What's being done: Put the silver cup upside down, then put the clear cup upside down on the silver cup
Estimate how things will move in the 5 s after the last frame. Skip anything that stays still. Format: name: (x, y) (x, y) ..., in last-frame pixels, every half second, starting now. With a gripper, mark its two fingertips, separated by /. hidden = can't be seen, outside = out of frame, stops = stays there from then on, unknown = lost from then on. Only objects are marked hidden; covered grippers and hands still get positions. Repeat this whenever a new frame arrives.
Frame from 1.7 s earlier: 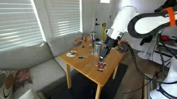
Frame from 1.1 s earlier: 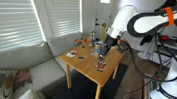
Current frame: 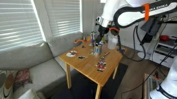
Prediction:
silver cup: (98, 47) (98, 47) (97, 47) (96, 47) (95, 46) (95, 48) hidden (94, 52) (93, 52) (92, 52) (87, 51)
gripper: (100, 41)/(97, 46) (97, 43)/(94, 48) (96, 46)/(94, 51) (94, 46)/(93, 49) (91, 47)/(91, 47) (91, 48)/(90, 48) (92, 49)/(90, 53) (93, 51)/(90, 59) (94, 55)/(89, 61) (94, 55)/(87, 59) (95, 44)/(87, 45)

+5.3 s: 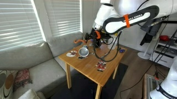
silver cup: (84, 51) (82, 51) (79, 50) (76, 49) (75, 49) (73, 48) (74, 48) (73, 49) (72, 48) (73, 48) (74, 48)
gripper: (94, 43)/(86, 43) (91, 46)/(83, 44) (87, 47)/(80, 44) (83, 49)/(77, 46) (80, 49)/(78, 48) (81, 51)/(81, 51) (85, 51)/(82, 51) (90, 45)/(84, 45) (85, 41)/(78, 40) (82, 43)/(75, 41) (80, 44)/(73, 42)

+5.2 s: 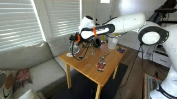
silver cup: (74, 48) (74, 48) (75, 48) (76, 46) (79, 44) (85, 44) (91, 47) (93, 48) (93, 48) stops
gripper: (78, 45)/(71, 43) (76, 48)/(70, 46) (77, 48)/(71, 47) (76, 45)/(70, 45) (80, 40)/(73, 40) (87, 40)/(81, 41) (93, 43)/(87, 44) (95, 43)/(89, 44) (96, 43)/(89, 44) (95, 43)/(89, 45) (96, 44)/(88, 46)

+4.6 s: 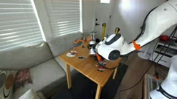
gripper: (95, 44)/(89, 45) (96, 44)/(88, 46) (96, 47)/(88, 48) (99, 48)/(90, 49) (103, 42)/(94, 41) (109, 34)/(101, 33) (109, 34)/(101, 33) (110, 35)/(103, 36) (115, 35)/(109, 37) (113, 39)/(109, 41) (111, 40)/(110, 41)

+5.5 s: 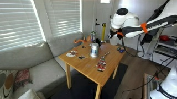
clear plastic cup: (114, 39) (113, 41) (112, 42) (110, 43) (109, 44) (109, 44) (111, 44) stops
gripper: (111, 38)/(110, 38) (109, 40)/(109, 40) (108, 42)/(107, 44) (109, 42)/(104, 47) (109, 44)/(103, 47) (108, 42)/(102, 44) (115, 35)/(107, 35) (120, 37)/(112, 37) (118, 39)/(110, 39) (115, 41)/(108, 40) (116, 42)/(109, 41)

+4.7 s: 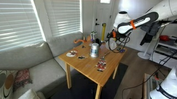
clear plastic cup: (111, 44) (112, 44) (112, 44) (111, 42) (110, 36) (106, 33) (100, 34) (96, 36) (94, 37) (93, 38) (92, 40)
gripper: (115, 42)/(108, 41) (116, 42)/(109, 41) (115, 42)/(110, 41) (115, 40)/(110, 40) (115, 30)/(109, 29) (108, 25)/(102, 26) (102, 27)/(95, 29) (98, 29)/(92, 30) (96, 32)/(90, 34) (96, 32)/(90, 34) (94, 34)/(88, 37)

